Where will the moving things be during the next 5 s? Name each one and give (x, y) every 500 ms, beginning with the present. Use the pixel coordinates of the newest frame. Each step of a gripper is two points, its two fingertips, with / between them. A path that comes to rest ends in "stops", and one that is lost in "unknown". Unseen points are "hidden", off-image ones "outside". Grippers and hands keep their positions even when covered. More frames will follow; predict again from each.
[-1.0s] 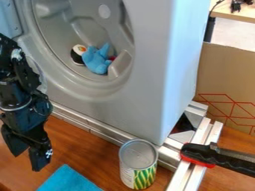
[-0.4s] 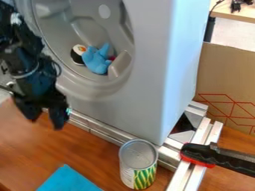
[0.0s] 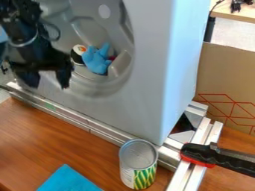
toy sushi roll: (79, 55) (79, 55) (79, 55) (79, 51) (81, 52) (80, 50) (80, 51) (71, 66) (45, 90) (26, 110) hidden
blue plush toy: (98, 59) (98, 59) (98, 59) (99, 57) (100, 55) (100, 51) (100, 52) (98, 58) stops
black robot gripper: (35, 87)/(65, 88) (40, 72)/(68, 66) (58, 75)/(80, 63) (65, 71)/(83, 57) (70, 66)/(86, 52) (72, 60)/(87, 47) (74, 60)/(87, 49) (64, 73)/(78, 65) (35, 95)/(55, 90) (13, 116)/(34, 115) (4, 134)/(12, 133)

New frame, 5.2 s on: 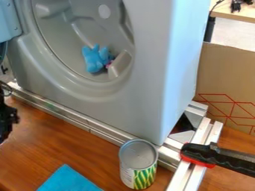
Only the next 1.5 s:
black robot gripper: (0, 142)/(3, 140) (0, 149)/(3, 150) (0, 144)/(11, 150) (0, 140)/(17, 150)

